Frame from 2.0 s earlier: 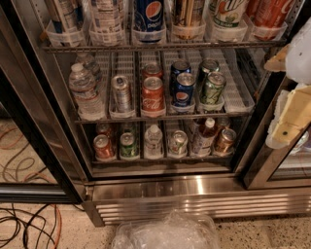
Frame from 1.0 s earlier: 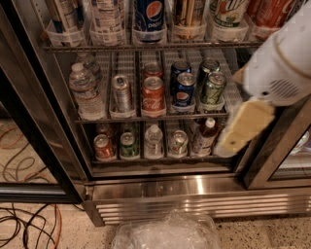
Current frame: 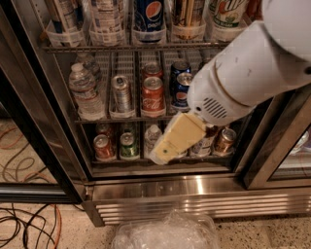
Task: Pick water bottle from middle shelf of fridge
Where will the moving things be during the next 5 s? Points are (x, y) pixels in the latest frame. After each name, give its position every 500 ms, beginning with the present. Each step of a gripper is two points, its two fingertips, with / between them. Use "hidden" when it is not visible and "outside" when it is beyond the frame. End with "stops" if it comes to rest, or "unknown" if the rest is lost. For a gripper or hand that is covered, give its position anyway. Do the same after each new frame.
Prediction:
robot gripper with yellow fingers: (153, 160)/(193, 90) (112, 152)/(160, 88) (97, 147)/(146, 86) (93, 144)/(144, 83) (68, 145)/(124, 94) (37, 150)/(102, 109) (19, 157)/(88, 119) stops

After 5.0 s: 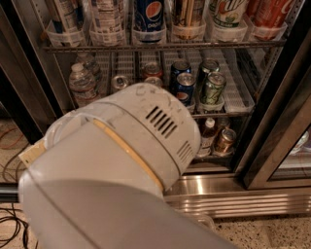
robot gripper with yellow fingers: (20, 157)/(89, 119) (20, 157)/(89, 119) (20, 157)/(89, 119) (42, 152)/(121, 117) (64, 136)/(147, 109) (67, 119)/(154, 100) (50, 111)/(143, 94) (59, 109)/(151, 97) (73, 111)/(157, 98) (80, 116)/(155, 100) (76, 120)/(139, 100)

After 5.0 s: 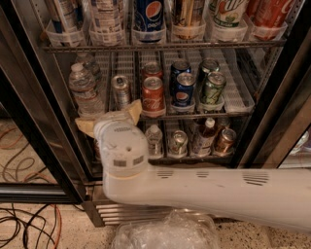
robot gripper with yellow fingers: (76, 120)/(139, 100) (53, 118)/(115, 94) (52, 115)/(107, 93) (62, 112)/(106, 96) (72, 109)/(105, 98) (71, 112)/(107, 101) (69, 113)/(105, 103) (69, 108)/(105, 99) (70, 103)/(106, 94) (70, 100)/(106, 92) (71, 98)/(107, 91)

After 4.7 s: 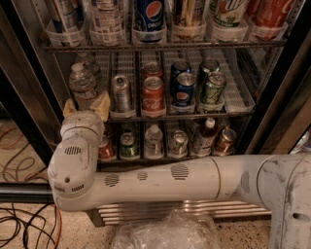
clear water bottle with white cap: (86, 92) (86, 92) (86, 92) (86, 92) (85, 93) (84, 93) (83, 92) (78, 83) (78, 74) (80, 67) (87, 60)
robot gripper with yellow fingers: (70, 99)/(106, 91) (71, 98)/(107, 90) (72, 97)/(105, 90) (73, 97)/(102, 90) (73, 97)/(100, 91) (73, 97)/(98, 90) (71, 96)/(97, 89) (65, 87)/(93, 79) (63, 81)/(94, 73) (64, 75)/(96, 68) (70, 70)/(103, 63)

